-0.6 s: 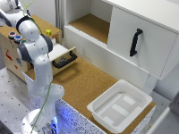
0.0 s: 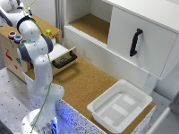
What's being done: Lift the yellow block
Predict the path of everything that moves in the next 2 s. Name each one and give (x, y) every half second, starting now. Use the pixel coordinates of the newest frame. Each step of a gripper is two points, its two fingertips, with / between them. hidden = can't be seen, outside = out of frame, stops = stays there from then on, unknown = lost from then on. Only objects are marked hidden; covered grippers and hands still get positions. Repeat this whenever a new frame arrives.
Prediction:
gripper: (24, 24)/(13, 26) (33, 23)/(23, 25) (44, 21)/(34, 24) (48, 23)/(40, 27) (54, 25)/(47, 29)

